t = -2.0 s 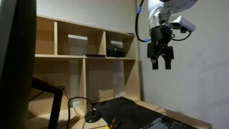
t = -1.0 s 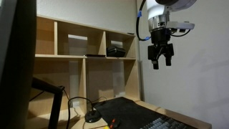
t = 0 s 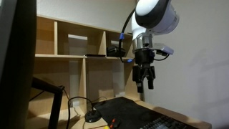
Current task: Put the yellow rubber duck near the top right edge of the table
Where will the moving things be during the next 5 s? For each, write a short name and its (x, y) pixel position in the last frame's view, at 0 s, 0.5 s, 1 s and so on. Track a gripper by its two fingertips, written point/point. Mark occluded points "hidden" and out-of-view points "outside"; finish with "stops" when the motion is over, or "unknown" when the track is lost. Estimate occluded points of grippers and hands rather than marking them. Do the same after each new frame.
yellow rubber duck: (107, 128) (107, 128) (107, 128) (107, 128) (107, 128) (107, 128) (107, 128) (107, 127) (106, 126) (106, 125) (118, 103)
black and red computer mouse: (115, 124) (115, 124) (115, 124) (115, 124) (115, 124) (115, 124) (115, 124) (115, 124) (115, 123) (115, 123) (119, 116)
gripper: (150, 89)/(141, 93) (150, 93)/(141, 97) (132, 112)/(119, 118) (131, 114)/(117, 120) (119, 120)/(104, 125) (119, 121)/(104, 125) (114, 124)/(99, 127) outside outside (109, 128)/outside (120, 102)/(116, 102)

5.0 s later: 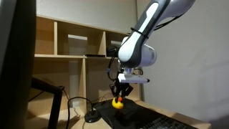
yellow rubber duck: (118, 103) (118, 109) (120, 114) (113, 112) (116, 102) hidden hidden hidden hidden (148, 91) (154, 91)
black and red computer mouse: (119, 116) (124, 124) (124, 126) (121, 125) stops
gripper: (120, 102)/(116, 102) (121, 107)/(117, 108) (123, 112)/(119, 112) (114, 112)/(109, 111) (123, 108)/(118, 108) outside outside (141, 103)/(137, 104) (140, 102)/(136, 102) (152, 90)/(148, 90) (156, 90)/(152, 90)

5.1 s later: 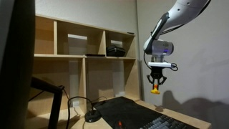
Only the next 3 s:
yellow rubber duck: (155, 91) (156, 91) (155, 94) (153, 97) (152, 101) (152, 104) (152, 105)
gripper: (158, 91)/(154, 90) (159, 91)/(155, 90) (156, 94)/(153, 93) (152, 95)/(150, 94) (154, 101)/(151, 100) (153, 104)/(151, 103) (153, 105)/(149, 103)

